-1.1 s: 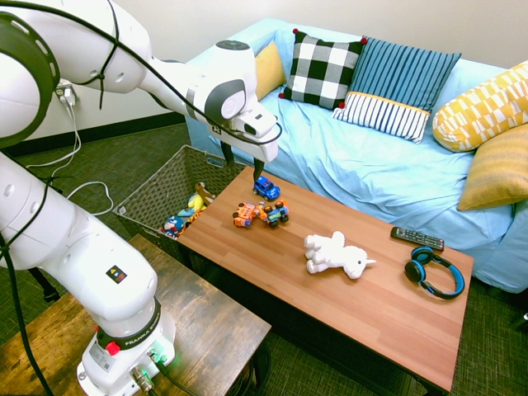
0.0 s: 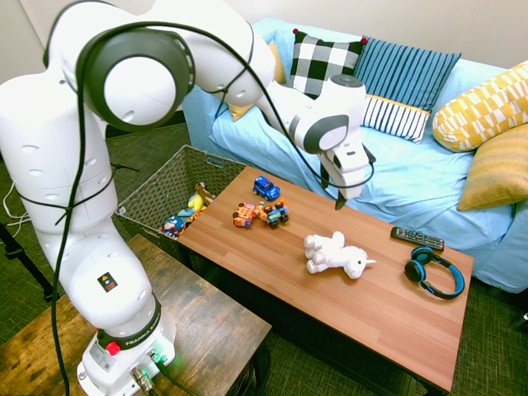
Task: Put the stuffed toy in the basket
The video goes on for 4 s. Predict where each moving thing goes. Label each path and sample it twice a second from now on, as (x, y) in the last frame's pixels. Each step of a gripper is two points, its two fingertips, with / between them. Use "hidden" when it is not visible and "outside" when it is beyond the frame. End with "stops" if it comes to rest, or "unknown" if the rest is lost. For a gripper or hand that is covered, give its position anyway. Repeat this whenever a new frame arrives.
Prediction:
white stuffed unicorn: (337, 256) (337, 256) (337, 256) (337, 256) (338, 257) (342, 256) (338, 229) (292, 184) (251, 158)
gripper: (340, 211)/(329, 191) (347, 236)/(342, 215) (347, 260)/(347, 241) (349, 270)/(349, 253) (347, 271)/(347, 256) (352, 269)/(352, 260) (353, 237)/(352, 233) (299, 177)/(297, 175) (254, 152)/(252, 150)

